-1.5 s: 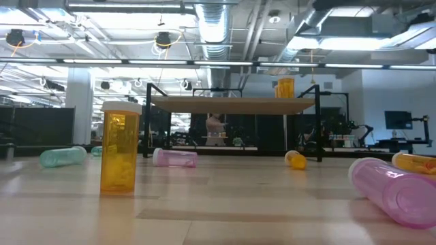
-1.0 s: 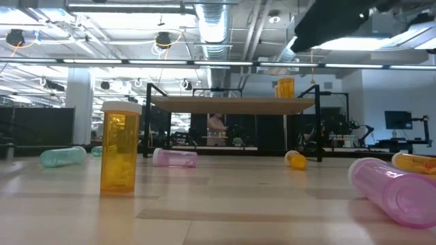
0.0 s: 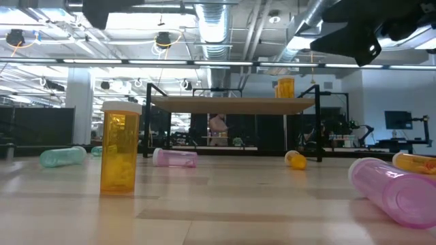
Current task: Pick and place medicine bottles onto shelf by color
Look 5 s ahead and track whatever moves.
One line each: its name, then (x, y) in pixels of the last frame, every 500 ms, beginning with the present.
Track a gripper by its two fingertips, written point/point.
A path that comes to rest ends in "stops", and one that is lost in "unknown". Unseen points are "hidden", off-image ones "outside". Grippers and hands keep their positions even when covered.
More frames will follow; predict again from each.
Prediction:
small green medicine bottle: (100, 151) (100, 151) (100, 151) (100, 151) (100, 151) (101, 151) (102, 149) (103, 123) (116, 67) hidden hidden
robot's left gripper: (145, 1)/outside (136, 66)/(143, 60) (98, 102)/(108, 103) (92, 116)/(102, 117) (95, 140)/(104, 143) (96, 153)/(104, 157) (98, 152)/(102, 153) (97, 128)/(100, 129) (113, 74)/(116, 71) (141, 26)/(140, 19) (167, 8)/(166, 0)
robot's right gripper: (318, 21)/(308, 49) (315, 30)/(307, 56) (306, 38)/(302, 61) (307, 41)/(303, 64) (308, 43)/(304, 65) (308, 43)/(304, 65) (308, 44)/(304, 66) (308, 43)/(304, 65) (300, 34)/(298, 58) outside/(263, 7) outside

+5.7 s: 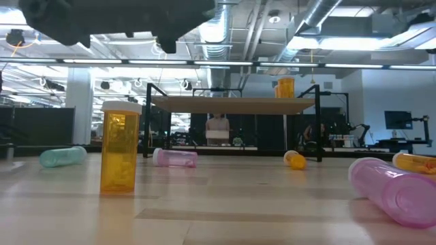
small green medicine bottle: (223, 2) (228, 1) (228, 2) (227, 3) (225, 4) (225, 7) (223, 16) (236, 46) (248, 65) (252, 82) (252, 90)
robot's left gripper: (213, 13)/(214, 6) (220, 13)/(220, 5) (220, 13)/(220, 6) (220, 15)/(220, 8) (220, 16)/(220, 8) (220, 20)/(220, 13) (217, 45)/(220, 33) (207, 59)/(212, 50) stops
robot's right gripper: outside outside outside/(226, 0) outside outside outside outside/(227, 5) (236, 34)/(238, 38) (249, 61)/(253, 63) (247, 77)/(251, 79) (251, 87)/(255, 89)

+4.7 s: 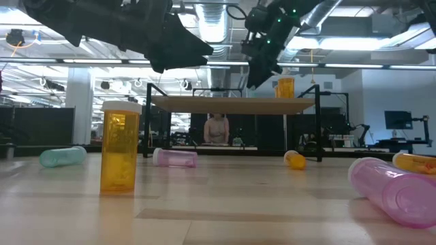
large green medicine bottle: (63, 157) (63, 157) (63, 157) (63, 157) (63, 157) (63, 157) (63, 157) (62, 157) (61, 157) (62, 157) (92, 128)
robot's left gripper: (207, 61)/(212, 53) (207, 62)/(212, 53) (207, 62)/(212, 53) (207, 62)/(212, 53) (191, 59)/(195, 52) (121, 79)/(121, 67) (68, 122)/(79, 121) (49, 153)/(58, 161) (50, 158)/(58, 167) (53, 161)/(55, 167) (90, 141)/(91, 143)
robot's right gripper: (248, 87)/(252, 89) (249, 87)/(253, 89) (248, 87)/(254, 89) (247, 78)/(255, 82) (265, 22)/(270, 31) outside outside outside outside outside outside

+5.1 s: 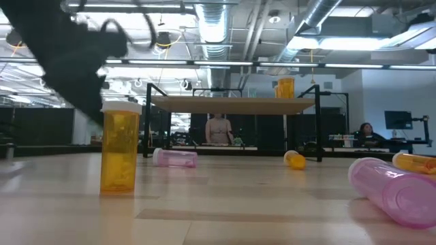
large green medicine bottle: (99, 120) (143, 66) hidden hidden hidden hidden (201, 12) (221, 41) (245, 62) (252, 70) (252, 81)
robot's left gripper: (106, 127)/(108, 128) (180, 21)/(181, 15) outside outside outside outside (194, 14)/outside (173, 8)/outside stops
robot's right gripper: outside outside outside outside outside outside outside (226, 24)/(228, 31) (244, 51)/(248, 55) (253, 65)/(257, 67) (249, 75)/(253, 77)

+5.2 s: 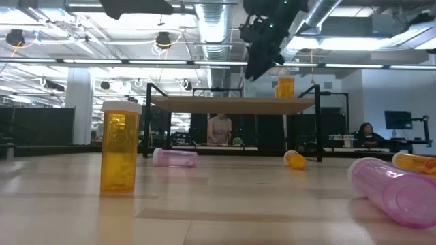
large green medicine bottle: (250, 86) (253, 83) (253, 61) (262, 47) (260, 62) (258, 78) (255, 87) stops
robot's left gripper: (173, 10)/outside (171, 14)/(175, 2) (170, 16)/(174, 3) (175, 17)/(180, 4) (177, 19)/(181, 6) (176, 20)/(181, 7) (176, 20)/(181, 7) (176, 20)/(181, 7) (176, 20)/(181, 7) (177, 20)/(181, 5) (180, 21)/(185, 6)
robot's right gripper: (247, 79)/(251, 81) (251, 76)/(255, 78) (252, 51)/(256, 54) (264, 36)/(267, 41) (260, 61)/(264, 65) (255, 75)/(259, 78) (253, 78)/(257, 81) (252, 81)/(256, 84) (250, 79)/(258, 83) (272, 25)/(279, 36) outside/(337, 0)

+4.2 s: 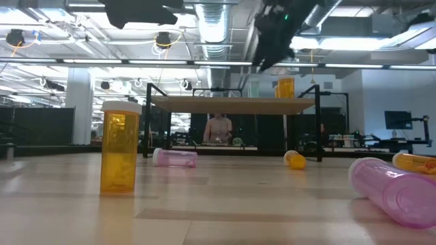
robot's left gripper: (176, 20)/(181, 7) (177, 20)/(181, 5) (193, 26)/(197, 12) (192, 42)/(197, 30) (187, 53)/(191, 43) (191, 51)/(196, 43) (194, 54)/(198, 46) (194, 54)/(198, 46) (195, 53)/(199, 44) (197, 50)/(200, 40) (198, 48)/(200, 35)
robot's right gripper: (253, 63)/(261, 69) outside/(300, 15) outside/(369, 15) outside/(415, 69) outside outside outside outside outside outside outside

